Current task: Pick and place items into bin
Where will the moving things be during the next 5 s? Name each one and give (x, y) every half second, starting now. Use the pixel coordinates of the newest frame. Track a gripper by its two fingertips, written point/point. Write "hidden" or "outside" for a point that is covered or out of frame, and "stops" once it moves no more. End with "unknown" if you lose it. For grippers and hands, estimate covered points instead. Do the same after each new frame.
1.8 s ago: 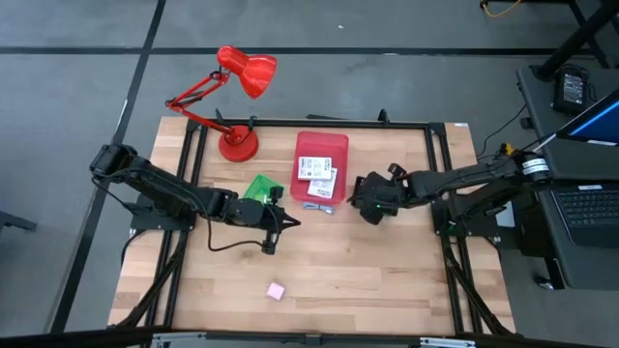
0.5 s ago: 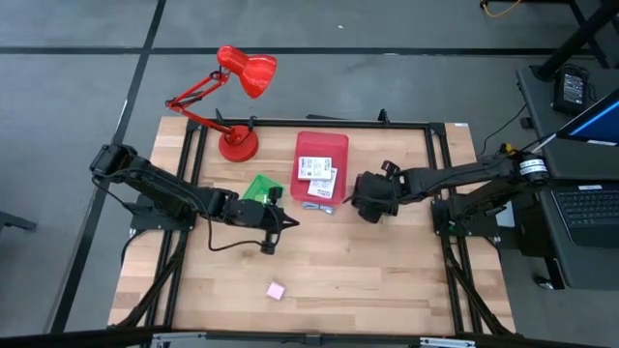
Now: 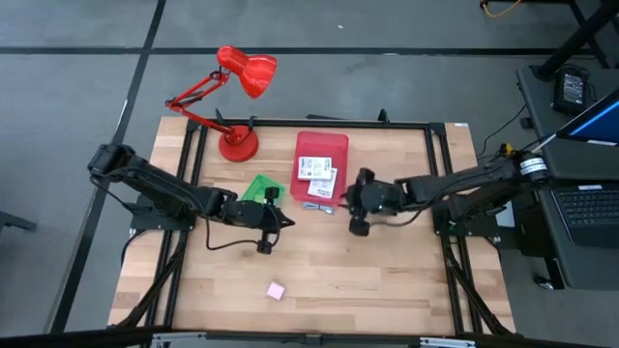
light blue coiled cable: (318, 207) (318, 207) (318, 207) (318, 207) (318, 207) (318, 208) (318, 210) (324, 225) (322, 218) (340, 211) (362, 205)
robot's left gripper: (295, 224)/(295, 224) (286, 224)/(286, 225) (282, 229)/(282, 229) (281, 229)/(281, 229) (281, 229)/(281, 229) (281, 229)/(281, 230) (281, 229)/(281, 230) (281, 229)/(281, 229) (280, 231)/(280, 231) stops
robot's right gripper: (340, 204)/(341, 197) (325, 216)/(326, 210) (319, 218)/(320, 212) (323, 212)/(324, 206) (328, 212)/(329, 207) (329, 211)/(330, 207) (330, 215)/(330, 214) (334, 227)/(334, 226) (331, 220)/(331, 220) (345, 214)/(345, 214) (367, 210)/(367, 210)

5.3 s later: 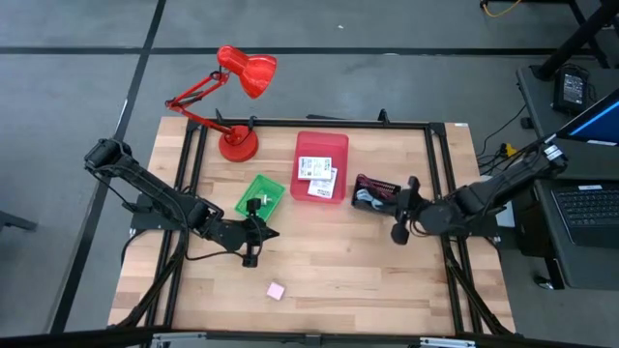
robot's left gripper: (279, 234)/(279, 235) (281, 233)/(281, 234) (282, 233)/(282, 233) (281, 233)/(281, 233) (281, 234)/(281, 234) (283, 236)/(282, 241) (283, 251)/(280, 263) (286, 273)/(282, 285) (285, 290)/(281, 303) (282, 291)/(278, 307) (281, 287)/(275, 304)
robot's right gripper: (377, 205)/(377, 205) (390, 199)/(391, 198) (393, 203)/(393, 202) (390, 204)/(390, 203) (387, 206)/(389, 202) (374, 203)/(378, 197) (346, 220)/(350, 212) (345, 221)/(349, 213) (347, 230)/(350, 222) stops

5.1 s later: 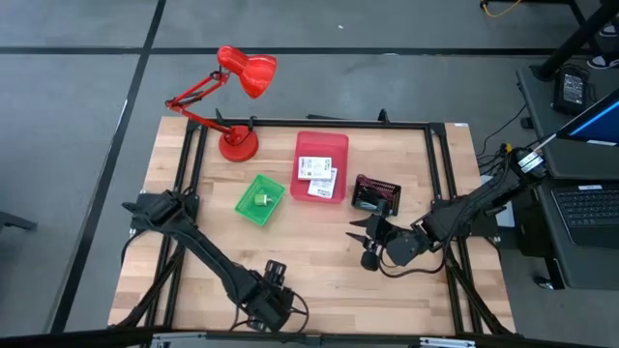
pink charger cube: hidden hidden hidden hidden hidden (269, 256) (271, 247) (267, 231) (263, 214) (260, 202) (259, 208)
robot's left gripper: (280, 287)/(274, 304) (280, 283)/(275, 300) (280, 285)/(275, 297) (271, 277)/(265, 288) (275, 268)/(269, 279) (275, 252)/(270, 264) (277, 244)/(272, 256) (274, 218)/(272, 230) (267, 195)/(269, 206) (258, 198)/(261, 208) (257, 201)/(260, 211)

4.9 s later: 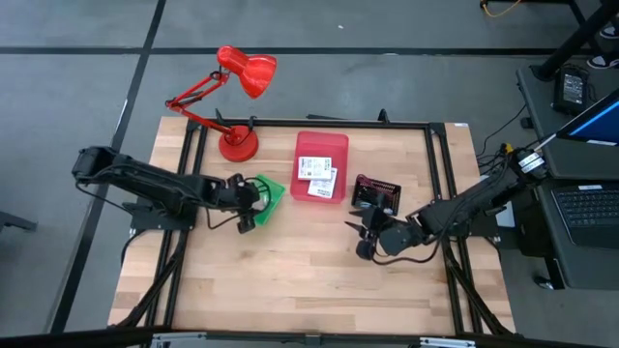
robot's left gripper: (257, 200)/(260, 210) (259, 197)/(263, 212) (265, 199)/(266, 205) (257, 196)/(257, 196) (245, 189)/(245, 189) (245, 182)/(245, 182) stops
robot's right gripper: (347, 222)/(350, 214) (346, 220)/(349, 212) (347, 217)/(348, 214) (348, 219)/(348, 219) (352, 208)/(352, 208) (365, 200)/(365, 200) (383, 202)/(383, 202) (384, 215)/(384, 215) (384, 215)/(384, 215) (391, 221)/(391, 220) (392, 224)/(392, 224)

